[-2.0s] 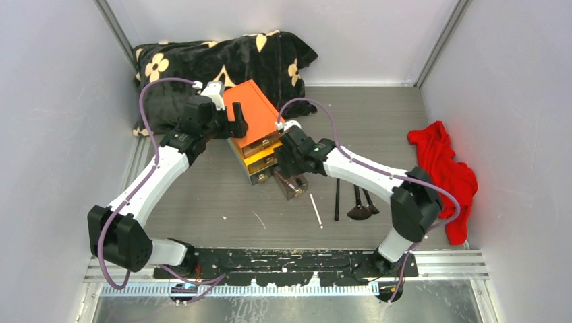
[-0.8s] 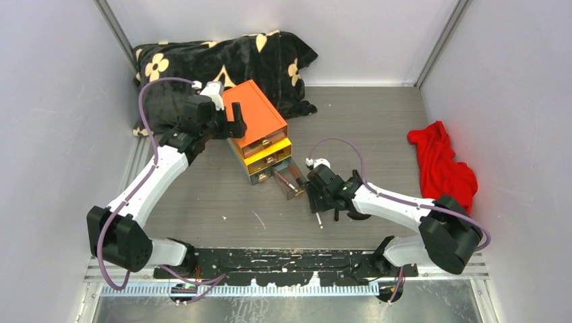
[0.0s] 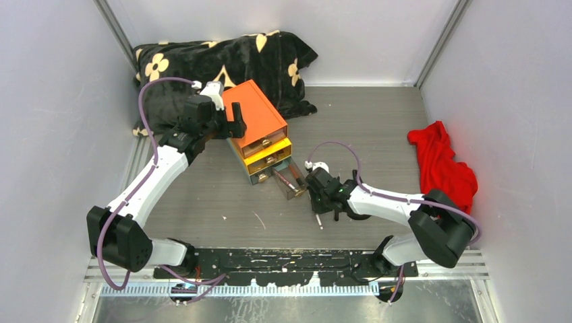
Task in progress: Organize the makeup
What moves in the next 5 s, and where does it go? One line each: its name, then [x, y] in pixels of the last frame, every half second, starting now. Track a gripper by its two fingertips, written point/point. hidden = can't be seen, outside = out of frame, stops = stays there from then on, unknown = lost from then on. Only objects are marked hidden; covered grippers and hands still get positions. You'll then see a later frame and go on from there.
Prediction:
white makeup pencil: [316, 212] [309, 193] [296, 183] [289, 176] stops
robot's right gripper: [315, 208]/[315, 208] [307, 184]/[308, 184] [298, 182]/[298, 182] [288, 173]/[288, 173] [282, 176]/[295, 170] [288, 176]/[300, 171] [309, 183]/[310, 183] [309, 192]/[310, 192] [304, 190]/[304, 190] stops

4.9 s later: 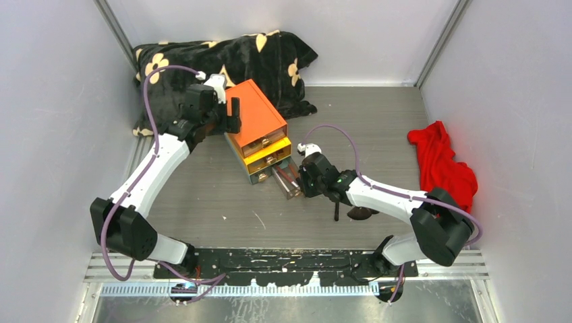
white makeup pencil: [288, 178] [287, 179] [286, 179] [286, 179] [286, 179] [286, 179] [286, 179] [284, 178] [280, 174] [273, 164] hidden
clear drawer with gold knob: [289, 179] [289, 179] [288, 179] [288, 179] [288, 179] [288, 179] [287, 179] [286, 178] [283, 173] [277, 163] [273, 158]
robot's left gripper: [216, 120]/[239, 122] [223, 118]/[240, 120] [223, 117]/[239, 118] [227, 109]/[242, 111] [232, 112]/[247, 114] [238, 113]/[243, 113] stops
robot's right gripper: [303, 188]/[303, 188] [302, 188]/[302, 188] [301, 188]/[301, 188] [301, 188]/[301, 188] [301, 188]/[301, 188] [302, 188]/[302, 188] [306, 192]/[306, 192] [303, 190]/[303, 190] [299, 180]/[299, 180] [293, 170]/[293, 170] [288, 163]/[288, 163]

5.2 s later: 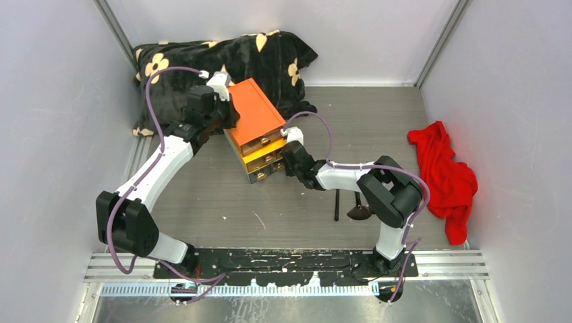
robot's right gripper: [288, 163]/[291, 162] [284, 158]/[299, 154] [265, 181]/[277, 175] [256, 183]/[269, 176] [261, 179]/[263, 178] [259, 186]/[276, 177] [256, 185]/[272, 177] [254, 181]/[269, 173] [261, 178]/[262, 178] [255, 188]/[272, 178] [251, 186]/[270, 175]

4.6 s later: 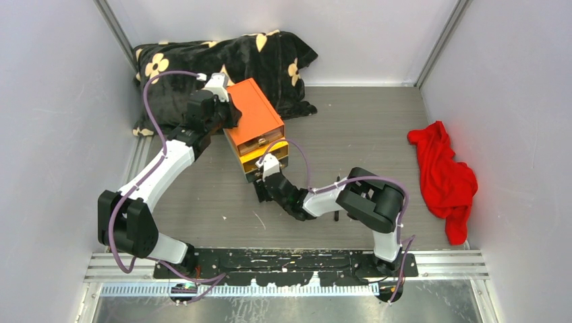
robot's right gripper: [256, 186]/[269, 179] [251, 185]/[269, 174] [248, 180]/[263, 170] [255, 173]/[256, 172] [249, 180]/[267, 169] [251, 181]/[267, 171] [260, 177]/[263, 175] [265, 184]/[268, 182] [266, 177]/[288, 162] [272, 162]/[297, 146] [249, 162]/[273, 143]

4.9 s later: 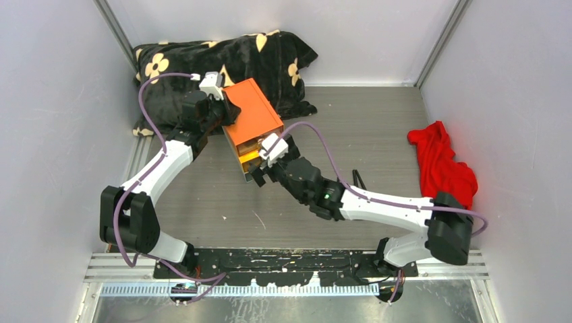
clear drawer with gold knob: [254, 166] [254, 166] [254, 166] [254, 166] [254, 166] [254, 166] [254, 166] [254, 168] [257, 174] [262, 184] [267, 193]
robot's right gripper: [251, 162]/[274, 143] [256, 179]/[278, 163] [253, 186]/[274, 173] [251, 179]/[271, 167] [251, 181]/[270, 169] [250, 180]/[269, 168] [253, 178]/[262, 172] [254, 179]/[263, 174] [258, 187]/[267, 181] [265, 201]/[274, 194] [272, 211]/[281, 204]

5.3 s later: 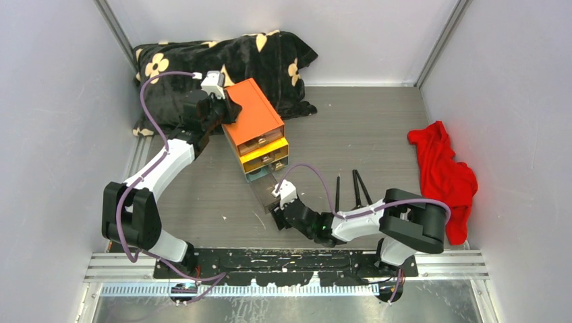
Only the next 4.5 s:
thin black makeup brush: [337, 199] [337, 199] [337, 199] [337, 199] [337, 199] [337, 199] [337, 200] [310, 181] [283, 187] [268, 191]
robot's right gripper: [273, 212]/[285, 202] [279, 208]/[298, 194] [313, 196]/[336, 191] [332, 200]/[353, 201] [331, 202]/[342, 202] [332, 205]/[343, 206] [335, 205]/[338, 206] [311, 187]/[313, 187] [280, 195]/[282, 195] [267, 196]/[269, 197]

